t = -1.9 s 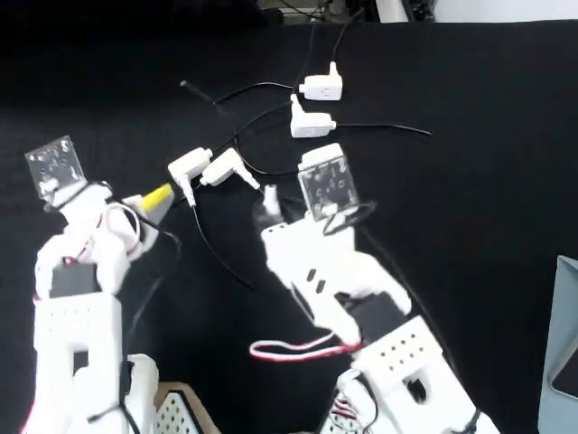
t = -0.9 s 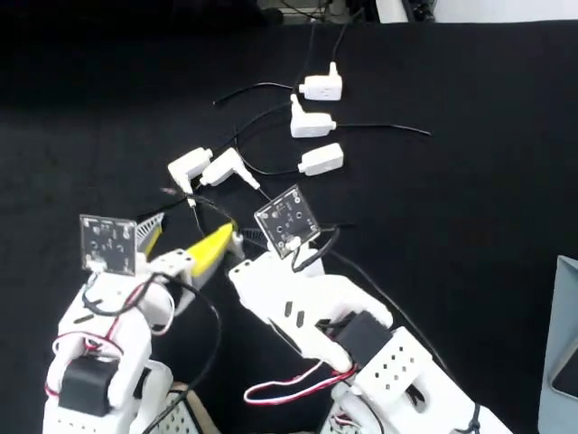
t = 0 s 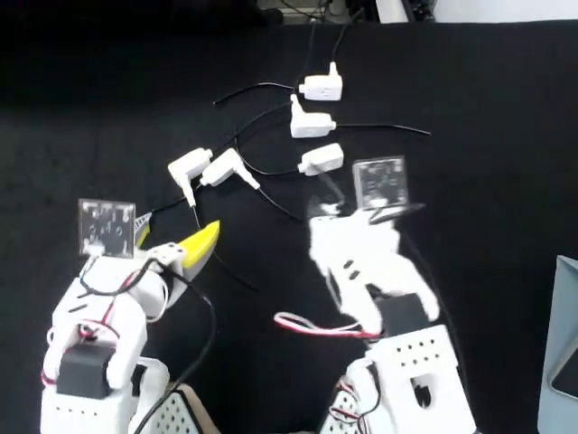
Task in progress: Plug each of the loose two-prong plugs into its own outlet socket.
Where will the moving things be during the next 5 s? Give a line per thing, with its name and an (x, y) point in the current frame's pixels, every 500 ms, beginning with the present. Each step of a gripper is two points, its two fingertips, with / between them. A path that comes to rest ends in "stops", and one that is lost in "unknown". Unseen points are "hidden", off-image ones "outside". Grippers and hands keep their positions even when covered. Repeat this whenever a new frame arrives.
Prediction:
white outlet socket with black cord: (322, 159) (322, 159) (322, 159) (320, 152) (320, 142) (319, 137) (317, 134) (316, 131) (310, 123) hidden (297, 58)
white two-prong plug with black cord: (331, 211) (399, 185) (426, 175) (422, 176) stops
joined white plug and socket: (311, 121) (311, 121) (311, 121) (311, 121) (310, 120) (308, 117) (306, 114) (304, 111) (300, 105) hidden (297, 102)
left gripper: (152, 212)/(219, 221) (207, 180)/(268, 192) (257, 160)/(307, 176) (285, 148)/(322, 163) (299, 143)/(323, 157) (305, 141)/(323, 155) (305, 138)/(323, 152) (304, 135)/(324, 149) (299, 127)/(318, 141) (297, 107)/(316, 120) (283, 87)/(303, 99)
right gripper: (315, 202)/(338, 200) (385, 168)/(403, 171) (413, 155)/(429, 160) (409, 155)/(425, 161) stops

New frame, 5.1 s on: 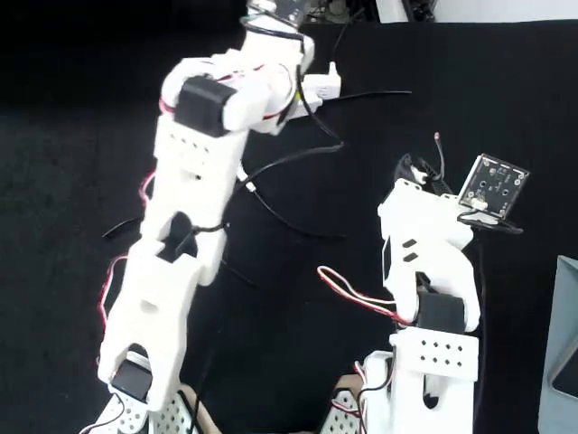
white outlet socket with black cord: (297, 58) (279, 50) (264, 119) (249, 188) (241, 247) (238, 261) (248, 265) (268, 271) stops
white two-prong plug with black cord: (420, 176) (418, 178) (414, 178) (411, 177) (411, 177) (411, 178) (406, 179) stops
left gripper: (279, 83)/(299, 95) (259, 80)/(279, 92) (244, 147)/(264, 159) (229, 214)/(249, 226) (227, 260)/(247, 274) (211, 251)/(232, 260) (218, 256)/(239, 267) (237, 269)/(257, 282) (250, 274)/(269, 289) (263, 275)/(282, 291) (239, 249)/(260, 259)
right gripper: (406, 156)/(423, 161) (405, 158)/(421, 163) (401, 158)/(417, 162) (397, 157)/(413, 162) (397, 157)/(413, 162) (397, 159)/(413, 163) (391, 159)/(408, 164) stops

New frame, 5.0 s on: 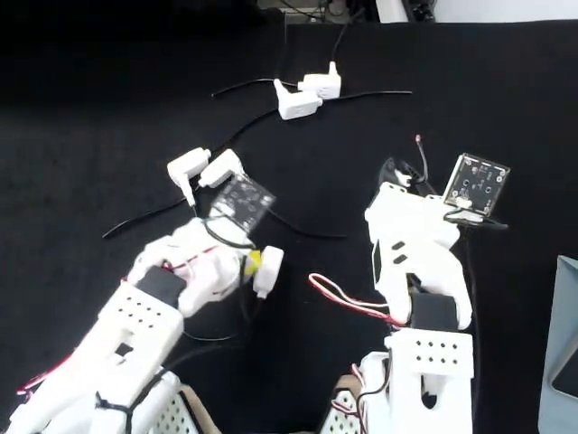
white outlet socket with black cord: (268, 272) (268, 272) (273, 300) (275, 315) (275, 315) (276, 315) (278, 315) (279, 315) (280, 315) (275, 313) (253, 305)
left gripper: (239, 249)/(260, 259) (238, 241)/(257, 251) (261, 269)/(279, 282) (273, 283)/(288, 298) (262, 270)/(283, 284) (259, 278)/(281, 293) (262, 280)/(287, 297) (266, 282)/(293, 301) (269, 281)/(300, 301) (266, 280)/(298, 301) (246, 295)/(263, 312)

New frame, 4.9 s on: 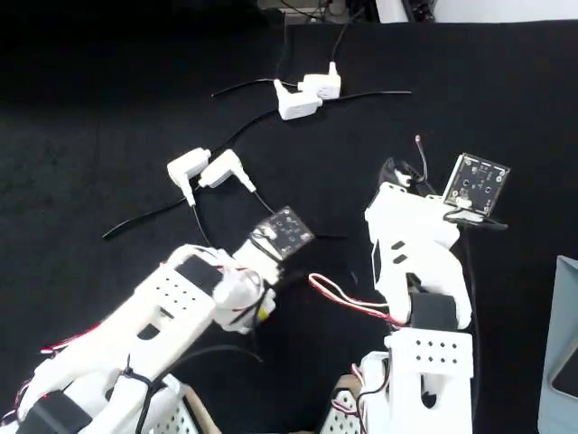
white outlet socket with black cord: (253, 307) (253, 295) (253, 295) (253, 295) hidden hidden (273, 246) (263, 251) (263, 251) (263, 251) hidden
white two-prong plug with black cord: (404, 179) (404, 179) (403, 180) (403, 180) (403, 180) (403, 180) (403, 180) (403, 180) (341, 210) (278, 230) hidden
left gripper: (249, 299)/(266, 316) (234, 280)/(248, 297) (239, 279)/(246, 312) (245, 274)/(248, 318) (254, 254)/(266, 287) (262, 234)/(284, 256) (256, 240)/(277, 259) (249, 248)/(274, 268) (197, 217)/(227, 226) (112, 226)/(143, 223) (107, 224)/(138, 220)
right gripper: (390, 159)/(406, 164) (390, 159)/(406, 164) (390, 160)/(406, 164) (389, 161)/(406, 165) (389, 161)/(406, 165) (389, 161)/(406, 165) (389, 161)/(406, 165) (389, 161)/(406, 165) (324, 201)/(343, 199) (265, 231)/(282, 222) (254, 235)/(270, 226)

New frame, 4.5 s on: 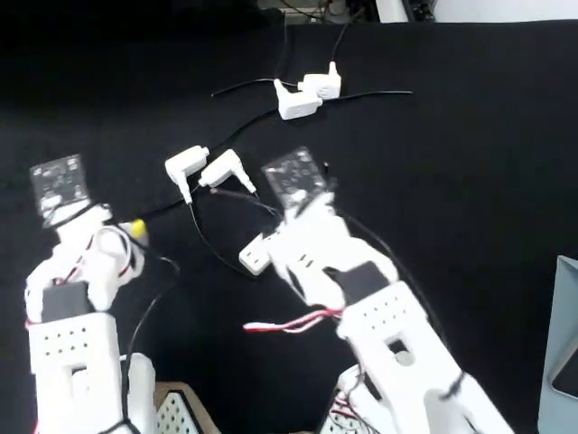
white two-prong plug with black cord: (278, 230) hidden hidden hidden hidden hidden hidden hidden hidden (258, 259) hidden
left gripper: (112, 226)/(143, 223) (107, 224)/(138, 220) (103, 222)/(133, 218) (99, 220)/(129, 215) (99, 220)/(129, 215) (101, 220)/(131, 216) (109, 221)/(139, 218) stops
right gripper: (265, 231)/(282, 222) (254, 235)/(270, 226) (243, 240)/(259, 230) (234, 245)/(251, 234) (238, 250)/(254, 239) (241, 256)/(257, 245) (241, 256)/(257, 245) (245, 258)/(261, 247) (248, 262)/(264, 251) (251, 266)/(267, 254) (256, 265)/(271, 253)

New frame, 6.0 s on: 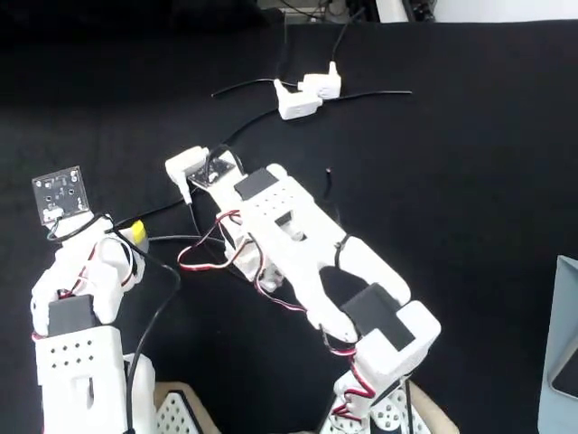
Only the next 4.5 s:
white two-prong plug with black cord: hidden (240, 233) (245, 215) (245, 232) (250, 245) (260, 250) (270, 256) (270, 261) (267, 268) (268, 273)
left gripper: (111, 223)/(141, 222) (111, 223)/(141, 222) (122, 208)/(162, 205) (170, 203)/(211, 205) (188, 202)/(230, 204) (160, 207)/(202, 203) (132, 211)/(174, 203) (111, 213)/(152, 201) (104, 213)/(144, 200) (104, 213)/(144, 200)
right gripper: (246, 258)/(260, 246) (238, 244)/(253, 232) (238, 226)/(256, 215) (236, 241)/(255, 230) (239, 252)/(258, 240) (248, 255)/(266, 245) (257, 259)/(275, 249) (257, 265)/(275, 255) (255, 272)/(273, 260) (256, 278)/(274, 266)

